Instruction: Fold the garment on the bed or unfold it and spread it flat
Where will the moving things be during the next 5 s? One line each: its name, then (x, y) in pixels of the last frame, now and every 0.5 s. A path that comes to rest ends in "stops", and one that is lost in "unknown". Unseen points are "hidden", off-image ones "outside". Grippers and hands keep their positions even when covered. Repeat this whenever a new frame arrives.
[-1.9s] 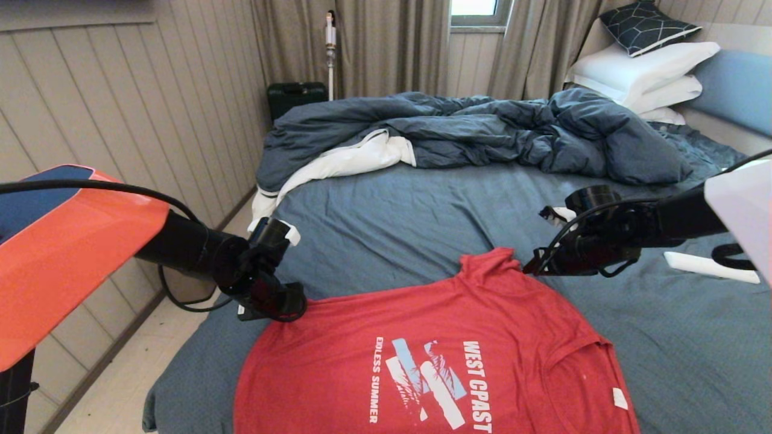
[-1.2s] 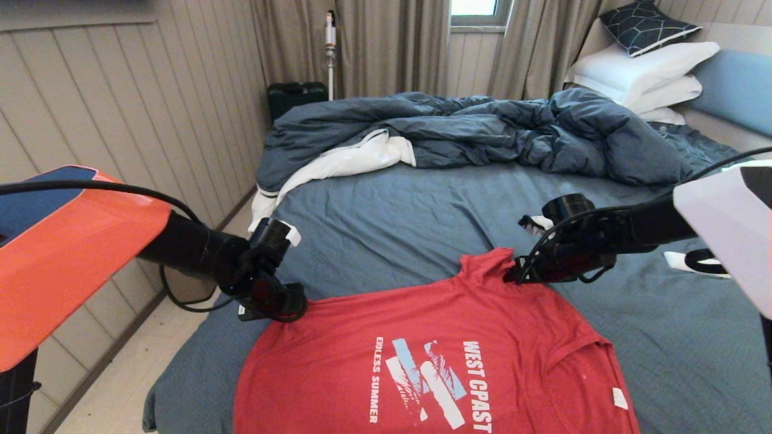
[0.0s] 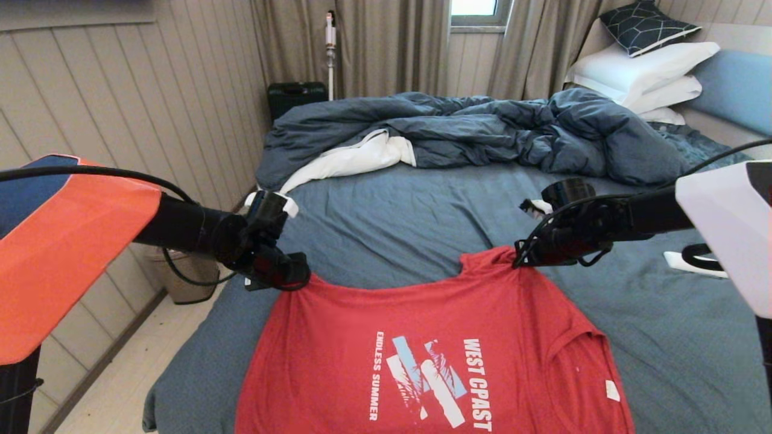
red printed T-shirt: (432, 371) (428, 361) (424, 350) (421, 338) (416, 326) (410, 318) (410, 320) (410, 323) (419, 335) stops
robot's left gripper: (284, 282) (275, 264) (275, 249) (272, 236) (269, 223) (262, 213) (264, 221) (265, 228) (264, 229) (262, 227) (259, 226)
robot's right gripper: (529, 259) (526, 238) (527, 230) (525, 211) (529, 200) (527, 193) (525, 202) (522, 209) stops

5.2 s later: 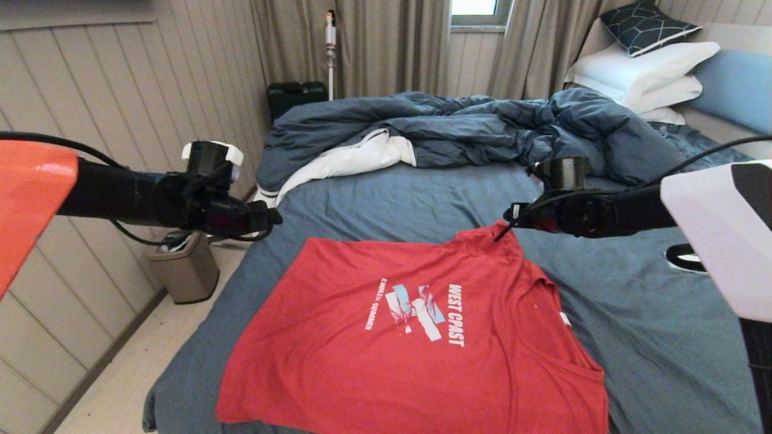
robot's left gripper: (251, 229) (218, 249) (112, 332) outside outside outside outside outside outside stops
robot's right gripper: (530, 216) (553, 215) (627, 267) (770, 391) outside outside outside outside outside stops

